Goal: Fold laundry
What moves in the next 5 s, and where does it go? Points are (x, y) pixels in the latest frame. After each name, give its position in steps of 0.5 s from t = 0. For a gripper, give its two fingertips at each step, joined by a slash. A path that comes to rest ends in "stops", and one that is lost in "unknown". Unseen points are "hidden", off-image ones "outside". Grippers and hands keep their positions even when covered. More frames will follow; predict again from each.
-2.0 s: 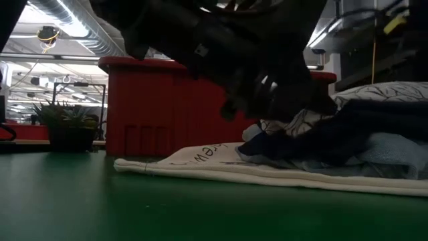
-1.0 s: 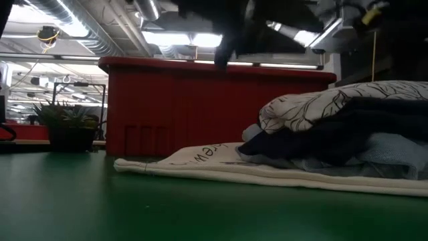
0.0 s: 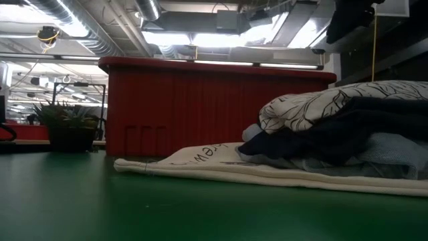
left gripper: outside outside outside outside outside (238, 4)/(241, 1) (238, 4)/(241, 1) (238, 5)/(241, 1) (237, 5)/(240, 2) (234, 9)/(239, 3) (227, 18)/(236, 10)
right gripper: (326, 35)/(329, 44) (306, 36)/(309, 44) (269, 32)/(275, 39) (263, 51)/(271, 57) (263, 74)/(273, 79) (261, 92)/(273, 97) (256, 99)/(268, 104) (253, 108)/(262, 111) (250, 108)/(254, 110) (242, 84)/(246, 87) (234, 40)/(237, 42)

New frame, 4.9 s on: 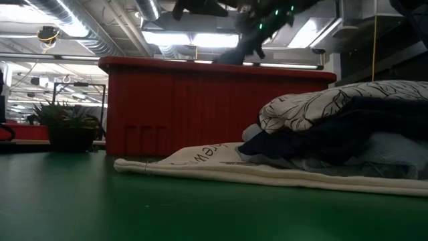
dark green garment: (229, 77) (231, 50) (264, 38) (284, 32) (283, 32) (282, 33) (281, 35) (282, 35) (286, 34) (292, 32) (296, 29)
left gripper: (228, 15)/(237, 6) (223, 26)/(233, 21) (230, 23)/(236, 18) (243, 14)/(245, 7) (247, 11)/(251, 2) (256, 7)/(259, 1) (272, 15)/(276, 5) (280, 17)/(282, 8) (285, 18)/(287, 13) (290, 10)/(292, 6) (295, 3)/(296, 0)
right gripper: (232, 54)/(235, 56) (239, 3)/(243, 5) outside outside outside outside outside outside outside outside outside

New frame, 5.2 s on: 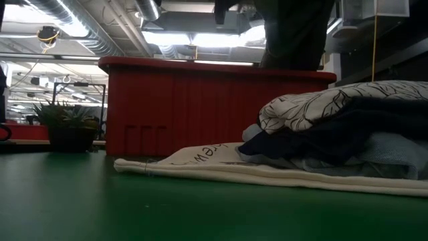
dark green garment: (297, 28) (299, 26) (313, 25) (347, 24) (368, 23) (381, 44) (350, 46) (293, 52) (224, 60) (181, 73) (168, 86)
right gripper: outside outside outside outside outside outside outside outside (194, 24)/(197, 29) (180, 30)/(186, 37) (180, 37)/(195, 54)

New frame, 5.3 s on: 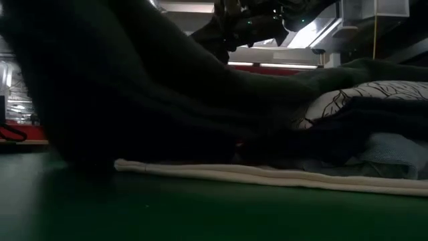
dark green garment: (160, 94) (160, 92) (160, 89) (160, 87) (160, 87) (160, 88) (160, 88) (160, 88) (162, 88) (164, 87) (167, 86)
right gripper: (179, 42)/(201, 64) outside outside (364, 29)/(379, 29) (388, 60)/(409, 51) (395, 74)/(416, 71) (399, 83)/(417, 83) (400, 82)/(411, 83) (392, 77)/(399, 78) (378, 69)/(384, 70) (364, 61)/(369, 62)

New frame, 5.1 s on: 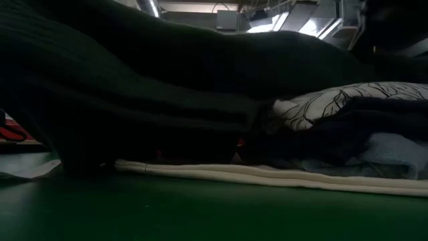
dark green garment: (167, 86) (164, 86) (161, 87) (152, 92) (144, 97) (144, 97) (144, 97) (144, 97) (146, 96) (154, 92) (187, 78)
right gripper: (361, 59)/(366, 60) (349, 76)/(354, 77) (341, 89)/(346, 91) (344, 93)/(354, 94) (348, 94)/(363, 95) (345, 97)/(365, 99) (349, 111)/(366, 112) (352, 110)/(358, 111) (350, 91)/(356, 91) (350, 58)/(355, 59) outside

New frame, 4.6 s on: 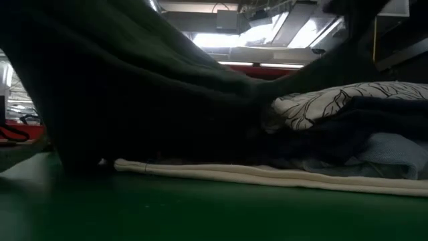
dark green garment: (160, 88) (191, 78) (204, 98) (214, 144) (221, 164) (221, 164) (221, 164) (221, 164) (221, 164) (218, 137) (214, 100)

